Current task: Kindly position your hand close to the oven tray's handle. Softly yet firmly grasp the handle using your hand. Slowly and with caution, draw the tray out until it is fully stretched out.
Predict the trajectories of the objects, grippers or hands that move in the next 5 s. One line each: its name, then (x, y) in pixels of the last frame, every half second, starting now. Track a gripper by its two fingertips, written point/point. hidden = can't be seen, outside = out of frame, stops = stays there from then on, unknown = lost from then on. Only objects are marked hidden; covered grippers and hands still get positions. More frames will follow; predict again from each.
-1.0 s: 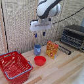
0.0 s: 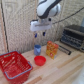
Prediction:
gripper: (44, 35)/(37, 36) (44, 35)/(38, 36) (47, 34)/(41, 36) (50, 31)/(44, 34) (53, 29)/(47, 33) (55, 28)/(50, 33) (56, 29)/(52, 35) (59, 29)/(55, 35) (62, 29)/(59, 35) (64, 33)/(60, 38) (68, 34)/(64, 40)

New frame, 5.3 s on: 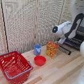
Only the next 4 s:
metal oven tray: (75, 39) (75, 39) (75, 39) (75, 39) (74, 39) (74, 40) (73, 40) (71, 41) (70, 41)
gripper: (71, 36)/(67, 41) (75, 37)/(71, 42) (77, 37)/(73, 43) (77, 38)/(74, 43) (77, 39)/(76, 40) (76, 40)/(76, 40) (74, 40)/(73, 41) (70, 41)/(70, 42) (70, 42)/(69, 43)

